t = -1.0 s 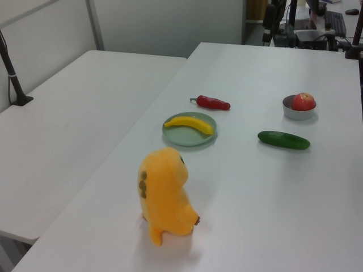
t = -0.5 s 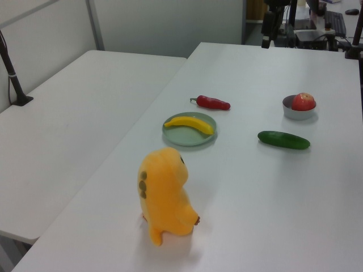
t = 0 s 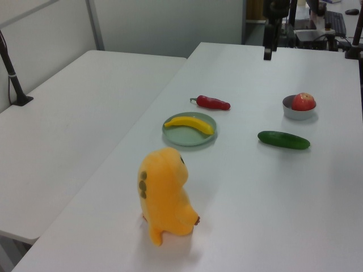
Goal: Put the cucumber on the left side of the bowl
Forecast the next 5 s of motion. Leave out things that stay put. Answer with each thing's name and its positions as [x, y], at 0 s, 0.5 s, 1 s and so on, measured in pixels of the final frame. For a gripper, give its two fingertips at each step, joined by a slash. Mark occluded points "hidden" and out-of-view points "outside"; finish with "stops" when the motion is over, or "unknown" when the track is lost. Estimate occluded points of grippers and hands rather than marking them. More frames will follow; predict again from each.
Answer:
green cucumber: [284, 140] [284, 140] [284, 140] [284, 140] [284, 140] [282, 138] [284, 134] [288, 120] [291, 111] [293, 113] [294, 119]
gripper: [273, 53]/[268, 62] [270, 82]/[270, 93] [276, 109]/[278, 122] [274, 128]/[276, 142] [274, 131]/[277, 144] [276, 136]/[277, 143] [278, 132]/[278, 139] [282, 117]/[282, 124] [286, 108]/[286, 115] [286, 109]/[286, 116] [286, 104]/[286, 116]

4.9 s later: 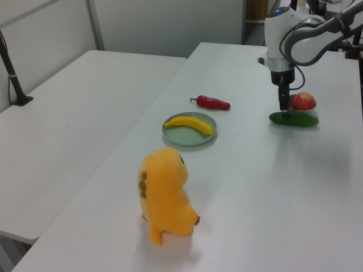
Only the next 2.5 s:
gripper: [286, 106]/[286, 116] [286, 103]/[286, 116] [280, 82]/[277, 94] [283, 40]/[279, 48] [281, 28]/[276, 35] [278, 27]/[272, 34]

